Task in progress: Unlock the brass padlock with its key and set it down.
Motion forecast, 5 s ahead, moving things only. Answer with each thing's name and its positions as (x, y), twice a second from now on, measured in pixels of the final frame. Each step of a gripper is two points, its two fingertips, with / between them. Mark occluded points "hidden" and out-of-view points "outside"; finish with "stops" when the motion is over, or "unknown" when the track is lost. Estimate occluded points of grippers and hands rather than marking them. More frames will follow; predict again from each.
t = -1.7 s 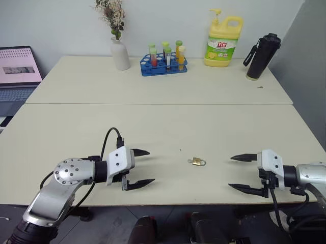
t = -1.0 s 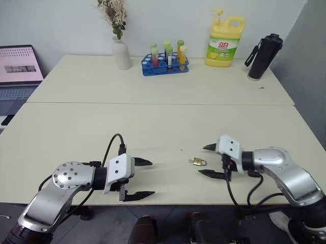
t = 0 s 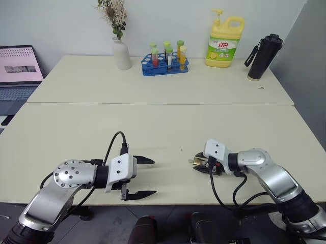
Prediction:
brass padlock: (199, 162) (205, 150) (202, 135) (195, 125) (192, 123) (190, 122) stops
small silver key: (191, 161) (197, 150) (194, 134) (187, 124) (184, 122) (182, 123) stops
left gripper: (155, 162)/(157, 191) (154, 154)/(159, 180) (163, 133)/(171, 155) (174, 117)/(183, 134) (178, 116)/(187, 128) (182, 121)/(184, 125) stops
right gripper: (195, 156)/(193, 167) (201, 146)/(199, 153) (198, 131)/(197, 137) (191, 120)/(191, 127) (188, 118)/(188, 126) (186, 117)/(186, 126) stops

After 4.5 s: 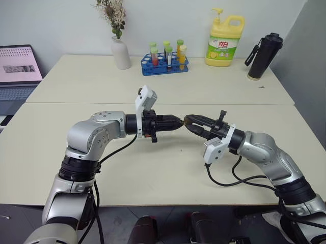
brass padlock: (190, 121) (189, 122) (189, 122) (190, 121) (190, 120) (190, 120) (188, 120) (188, 120) (190, 121) (195, 122) (197, 125)
left gripper: (181, 120)/(184, 124) (182, 121)/(184, 124) (182, 121)/(184, 123) (183, 120)/(184, 122) (181, 117)/(184, 125) (181, 111)/(188, 125) (183, 113)/(190, 127) (187, 117)/(190, 124) (188, 119)/(191, 123) (192, 121)/(195, 125) (194, 122)/(198, 128)
right gripper: (186, 116)/(185, 125) (185, 117)/(184, 126) (185, 117)/(184, 126) (186, 116)/(185, 125) (186, 115)/(185, 125) (185, 114)/(186, 126) (184, 115)/(185, 126) (184, 115)/(185, 127) (201, 112)/(197, 129) (204, 120)/(200, 132) (199, 127)/(198, 131)

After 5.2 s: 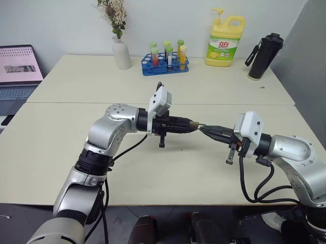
brass padlock: (197, 126) (195, 128) (194, 132) (194, 135) (194, 136) (194, 138) (194, 138) (189, 144) (182, 153) (182, 157) (179, 157)
left gripper: (194, 123)/(197, 129) (192, 125)/(195, 132) (192, 129)/(195, 135) (192, 131)/(195, 137) (192, 132)/(195, 139) (192, 134)/(195, 141) (192, 133)/(195, 141) (187, 139)/(190, 145) (180, 150)/(183, 155) (181, 152)/(185, 158) (180, 148)/(186, 159)
right gripper: (200, 127)/(200, 130) (202, 124)/(202, 127) (198, 128)/(198, 130) (198, 130)/(198, 133) (199, 131)/(199, 134) (197, 137)/(197, 140) (198, 139)/(198, 142) (205, 145)/(204, 154) (208, 148)/(205, 168) (204, 144)/(200, 172) (203, 144)/(199, 171)

